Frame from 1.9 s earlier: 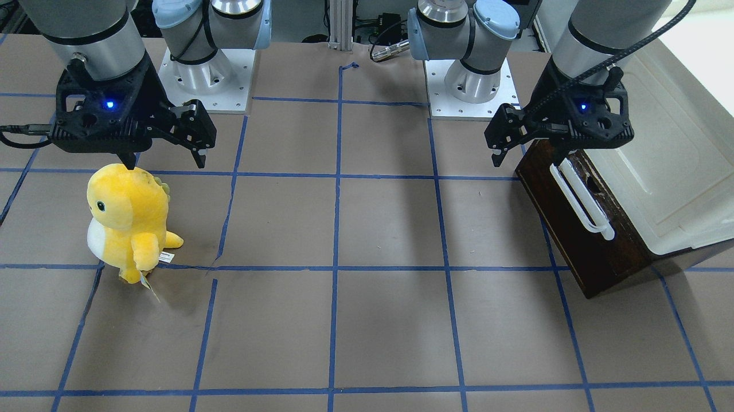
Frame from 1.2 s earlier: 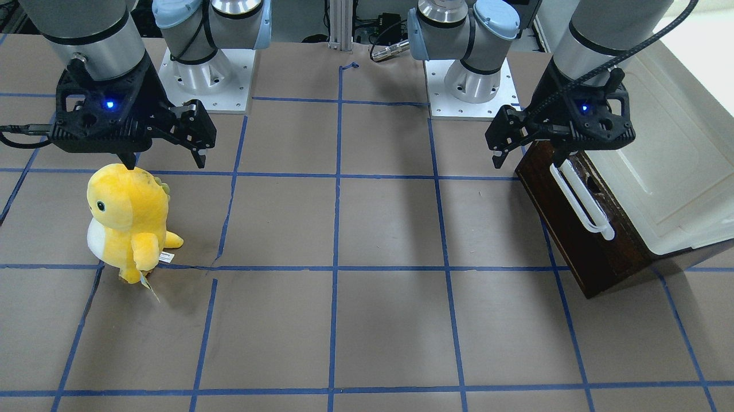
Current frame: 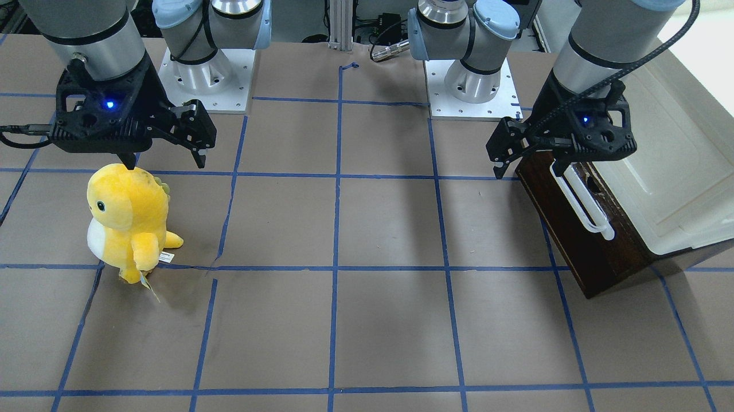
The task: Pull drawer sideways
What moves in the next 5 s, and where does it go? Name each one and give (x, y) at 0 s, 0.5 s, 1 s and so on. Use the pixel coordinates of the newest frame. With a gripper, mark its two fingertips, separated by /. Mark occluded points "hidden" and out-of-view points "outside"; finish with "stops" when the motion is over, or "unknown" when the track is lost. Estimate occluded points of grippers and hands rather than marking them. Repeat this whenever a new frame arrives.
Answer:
robot's left gripper: (553, 172)/(499, 175) (548, 176)/(495, 179) (541, 177)/(491, 183) (543, 181)/(496, 195) (553, 190)/(508, 211) (560, 201)/(518, 222) (580, 203)/(537, 224) (586, 203)/(547, 223) (591, 203)/(560, 220) (587, 201)/(558, 218) (582, 200)/(555, 216)

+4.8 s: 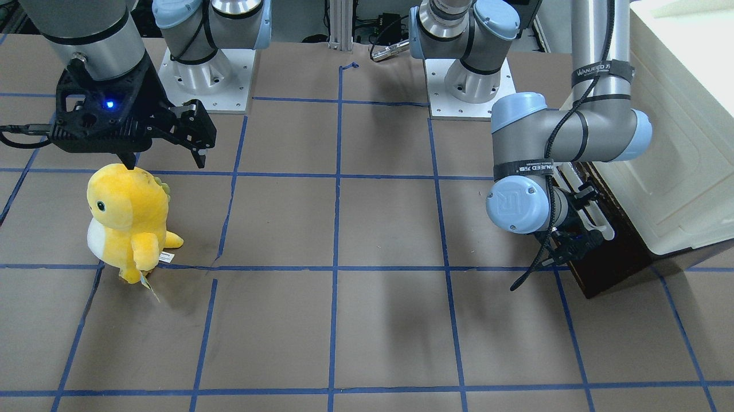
dark wooden drawer with white handle: (633, 196) (633, 196) (633, 196) (633, 196) (633, 196) (633, 196) (633, 196) (630, 196) (627, 197) (623, 198) (618, 199)
robot's left gripper: (583, 201)/(556, 217) (579, 198)/(554, 213) (578, 196)/(555, 210) (583, 194)/(561, 207) (583, 196)/(563, 208) (580, 197)/(563, 208) (575, 199)/(568, 203) (574, 200)/(567, 204) (570, 202)/(563, 206) (566, 202)/(559, 206) (559, 202)/(552, 207)

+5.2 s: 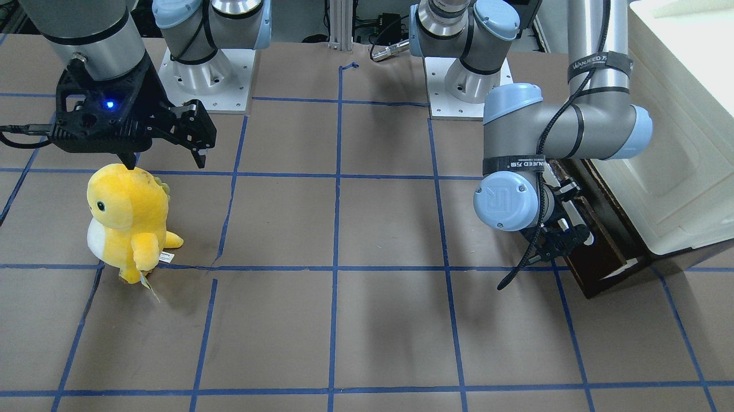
dark wooden drawer with white handle: (616, 199) (613, 200) (611, 201) (609, 201) (608, 202) (605, 202) (601, 203) (594, 205) (587, 206) (581, 208) (574, 209)
robot's left gripper: (558, 202)/(550, 207) (553, 204)/(545, 209) (551, 205)/(544, 209) (550, 205)/(544, 209) (545, 206)/(539, 210) (543, 207)/(537, 211) (539, 208)/(533, 212) (529, 211)/(523, 215) (525, 213)/(518, 217) (518, 215)/(512, 219) (511, 218)/(505, 222)

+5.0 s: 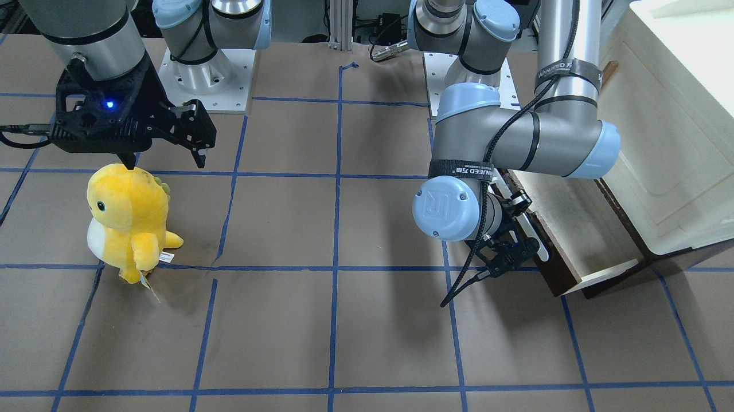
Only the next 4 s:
robot's left gripper: (511, 217)/(505, 222) (505, 219)/(499, 223) (505, 216)/(493, 224) (517, 207)/(483, 227) (508, 200)/(461, 222) (492, 193)/(438, 209) (516, 167)/(459, 176) (552, 160)/(494, 161) (549, 154)/(493, 151)

